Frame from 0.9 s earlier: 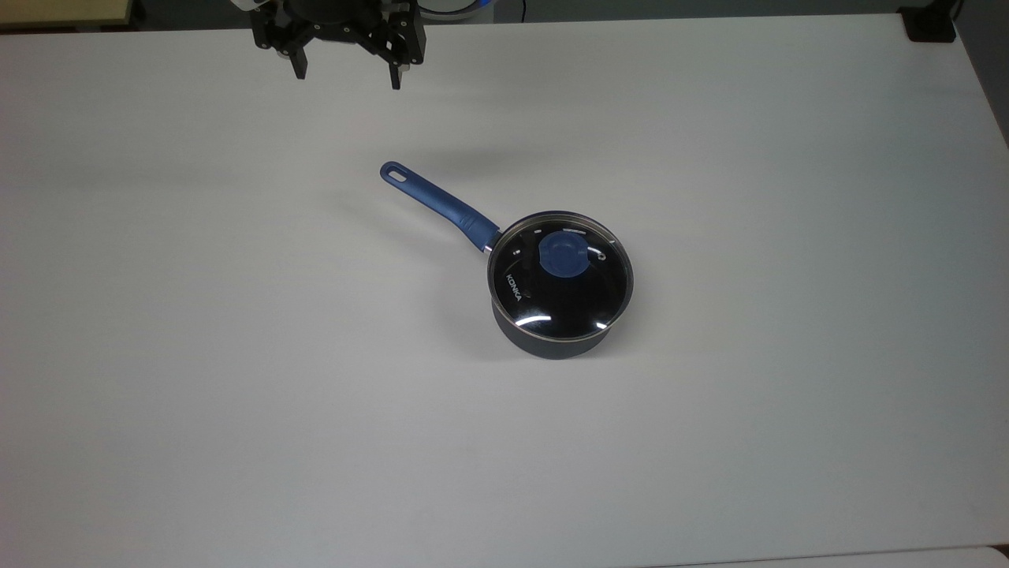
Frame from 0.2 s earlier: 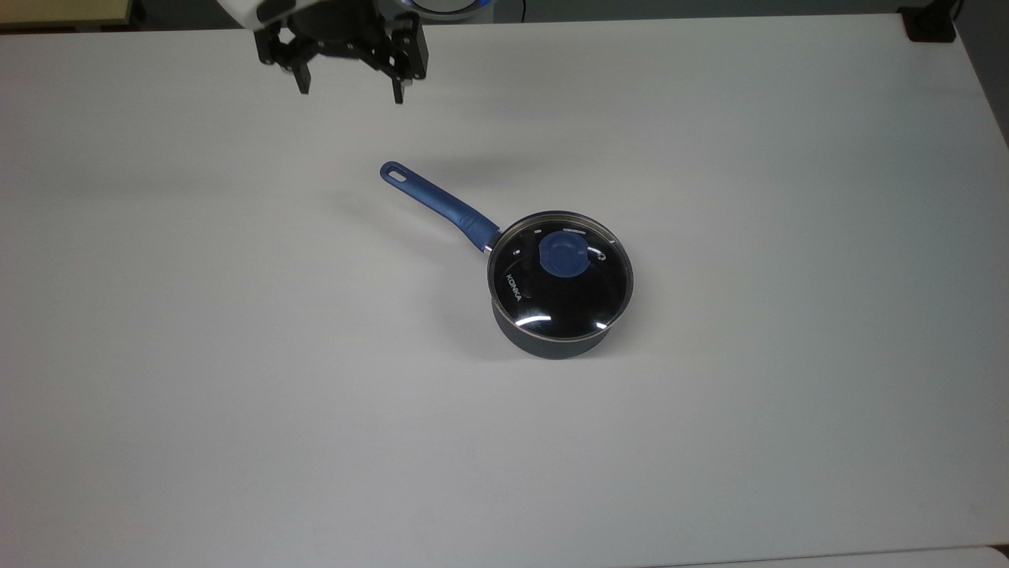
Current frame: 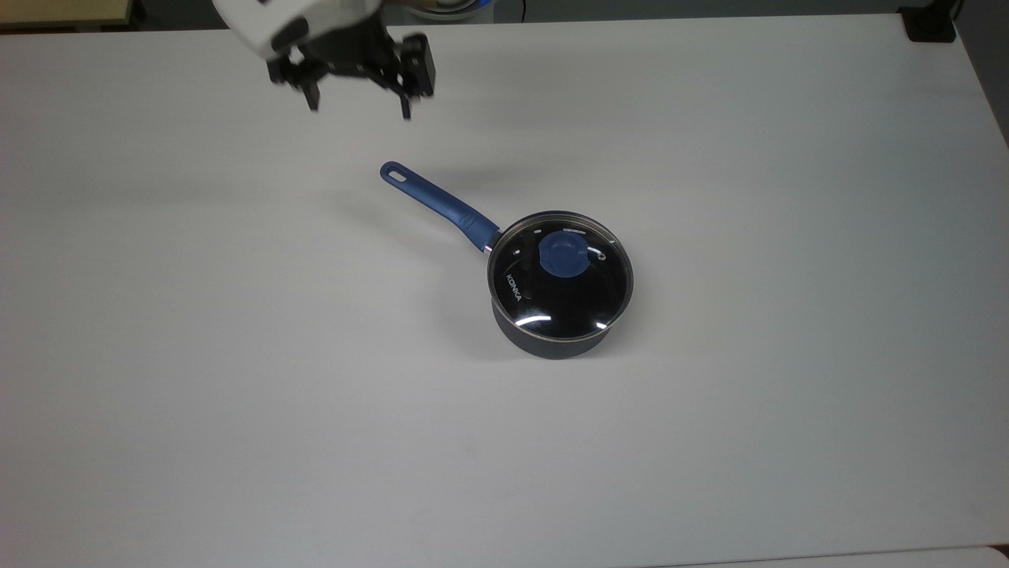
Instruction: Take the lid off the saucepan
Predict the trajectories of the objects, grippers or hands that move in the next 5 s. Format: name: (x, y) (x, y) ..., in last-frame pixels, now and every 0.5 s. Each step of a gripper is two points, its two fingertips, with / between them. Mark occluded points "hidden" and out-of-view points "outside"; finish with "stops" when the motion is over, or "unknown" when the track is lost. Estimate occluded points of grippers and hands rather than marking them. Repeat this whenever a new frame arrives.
glass lid with blue knob: (560, 276) (560, 276) (560, 276) (559, 274) (557, 268) (522, 255) (397, 251) (309, 257) (295, 255) stops
robot gripper: (314, 109)/(407, 118) (424, 192)/(515, 189) (515, 237)/(595, 225) (533, 264)/(606, 253) (532, 260)/(600, 248) (496, 249)/(559, 238) (365, 246)/(425, 241) (274, 253)/(332, 252) (259, 251)/(315, 251) (252, 249)/(321, 249) (239, 204)/(329, 213)

